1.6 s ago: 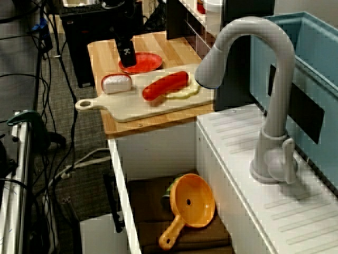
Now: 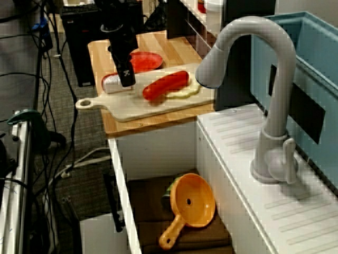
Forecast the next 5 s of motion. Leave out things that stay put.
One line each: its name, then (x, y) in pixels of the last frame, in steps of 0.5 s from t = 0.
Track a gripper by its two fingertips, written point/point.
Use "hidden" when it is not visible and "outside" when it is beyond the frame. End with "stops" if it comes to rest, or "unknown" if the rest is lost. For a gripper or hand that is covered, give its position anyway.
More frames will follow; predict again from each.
white and red toy sushi: (117, 83) (117, 83) (117, 83) (118, 79) (126, 63) (137, 50) (145, 44) (144, 48) (146, 56) (147, 59) (146, 59)
black robot gripper: (128, 85)/(123, 70) (123, 87)/(119, 73) (119, 88)/(116, 76) (120, 84)/(118, 71) (128, 67)/(125, 56) (140, 54)/(136, 43) (149, 47)/(144, 38) (148, 51)/(143, 42) (148, 56)/(142, 46) (148, 57)/(140, 47) (147, 58)/(138, 48)

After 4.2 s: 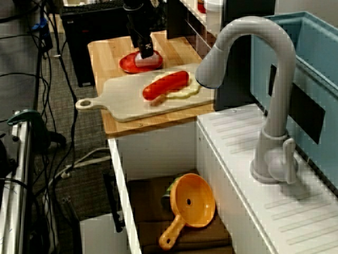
black robot gripper: (147, 57)/(141, 48) (148, 56)/(139, 46) (147, 60)/(137, 50) (144, 60)/(134, 50) (144, 61)/(133, 50) (149, 63)/(138, 52) (164, 67)/(149, 57) (171, 74)/(154, 64) (166, 89)/(149, 79) (169, 85)/(155, 76) (169, 76)/(159, 71)

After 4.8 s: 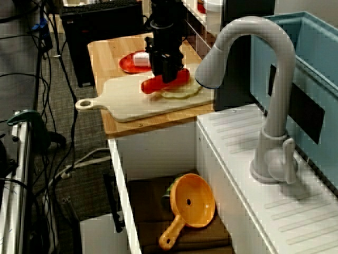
red toy sausage: (165, 81) (167, 83) (167, 83) (168, 84) (167, 83) (166, 83) (167, 84) (164, 82) (161, 73) (150, 62) (138, 57)
black robot gripper: (170, 81)/(159, 75) (167, 69)/(159, 65) (168, 62)/(156, 59) (172, 68)/(157, 61) (174, 75)/(158, 67) (174, 82)/(158, 73) (177, 86)/(161, 76) (174, 86)/(160, 76) (170, 78)/(158, 67) (159, 66)/(147, 55) (147, 60)/(134, 50)

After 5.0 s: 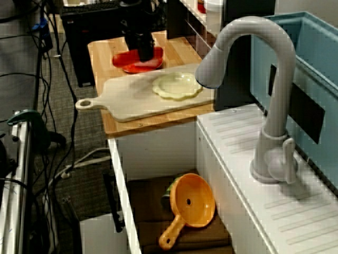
red toy sausage: (138, 57) (134, 65) (130, 74) (132, 84) (131, 81) (126, 75) (126, 73) (128, 77) (129, 83) stops
black robot gripper: (147, 60)/(134, 50) (143, 70)/(131, 59) (139, 79)/(128, 68) (141, 89)/(130, 78) (140, 87)/(128, 75) (134, 80)/(123, 68) (134, 78)/(123, 67) (138, 81)/(125, 70) (140, 80)/(127, 71) (144, 66)/(131, 57) (148, 60)/(138, 50)

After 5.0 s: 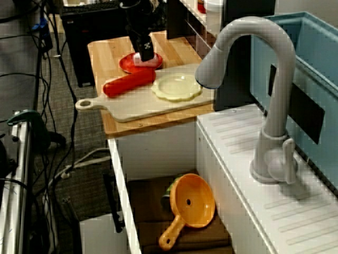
white and red toy sushi: (146, 59) (146, 59) (146, 59) (146, 59) (146, 59) (145, 60) (147, 51) (149, 41) (149, 43) (149, 49) (151, 55)
black robot gripper: (148, 60)/(138, 50) (146, 56)/(144, 45) (144, 48)/(148, 36) (142, 53)/(148, 42) (143, 60)/(149, 48) (143, 64)/(148, 52) (145, 54)/(149, 43) (147, 44)/(151, 33) (146, 46)/(151, 35) (145, 52)/(150, 42) (147, 57)/(153, 47)

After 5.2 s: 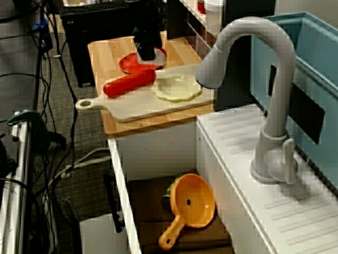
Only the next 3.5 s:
white and red toy sushi: (152, 57) (155, 64) (167, 74) (175, 81) stops
black robot gripper: (148, 59)/(155, 48) (151, 69)/(159, 56) (163, 79)/(170, 66) (170, 85)/(176, 69) (162, 78)/(167, 64) (153, 69)/(156, 57) (147, 62)/(148, 50) (136, 56)/(136, 44)

